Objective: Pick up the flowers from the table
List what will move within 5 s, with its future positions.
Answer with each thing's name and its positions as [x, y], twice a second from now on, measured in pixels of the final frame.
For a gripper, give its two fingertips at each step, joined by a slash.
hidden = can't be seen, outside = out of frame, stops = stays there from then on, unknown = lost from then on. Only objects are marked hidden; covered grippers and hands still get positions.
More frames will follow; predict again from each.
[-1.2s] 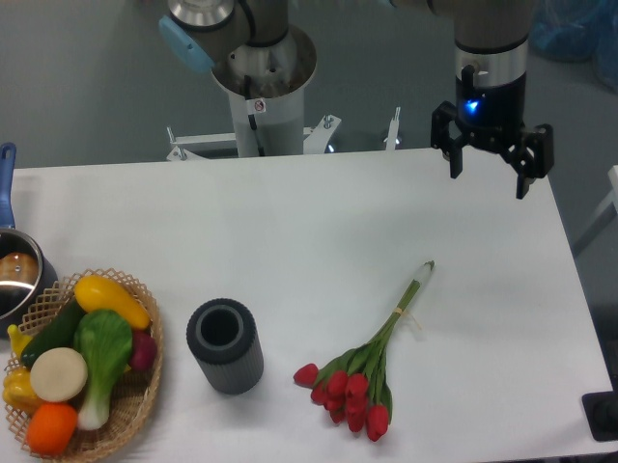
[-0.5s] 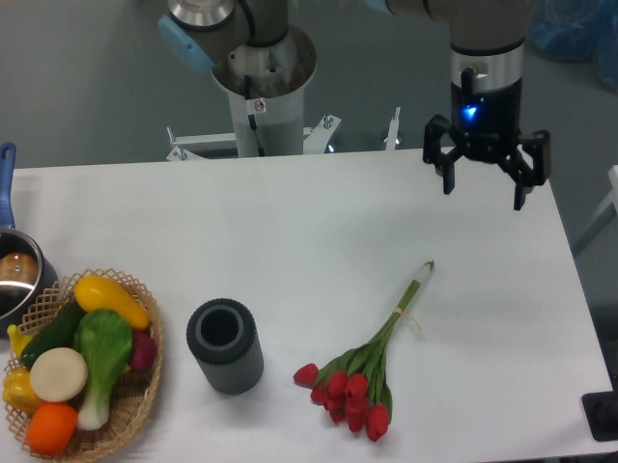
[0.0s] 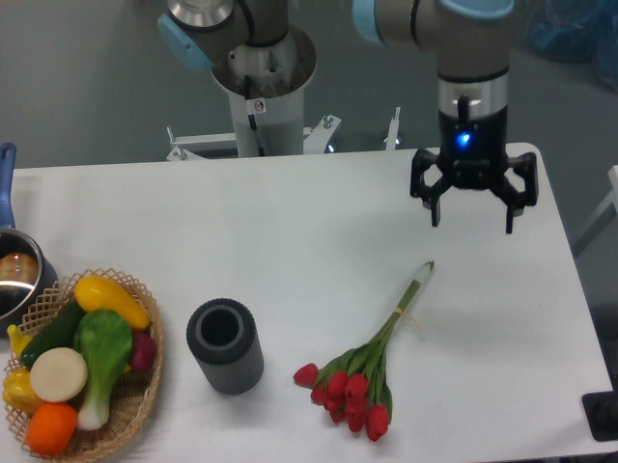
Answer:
bouquet of red tulips: [362, 371] [362, 371] [362, 371] [362, 371] [362, 371] [362, 371] [362, 371] [363, 373] [368, 377] [376, 384] [384, 391]
gripper: [505, 230]/[438, 225] [471, 287]/[408, 275] [445, 326]/[388, 307] [423, 341]/[372, 317] [407, 341]/[361, 315] [405, 339]/[361, 313] [407, 337]/[370, 315] [400, 335]/[379, 323] [397, 334]/[386, 328] [409, 339]/[398, 333] [421, 339]/[408, 333]

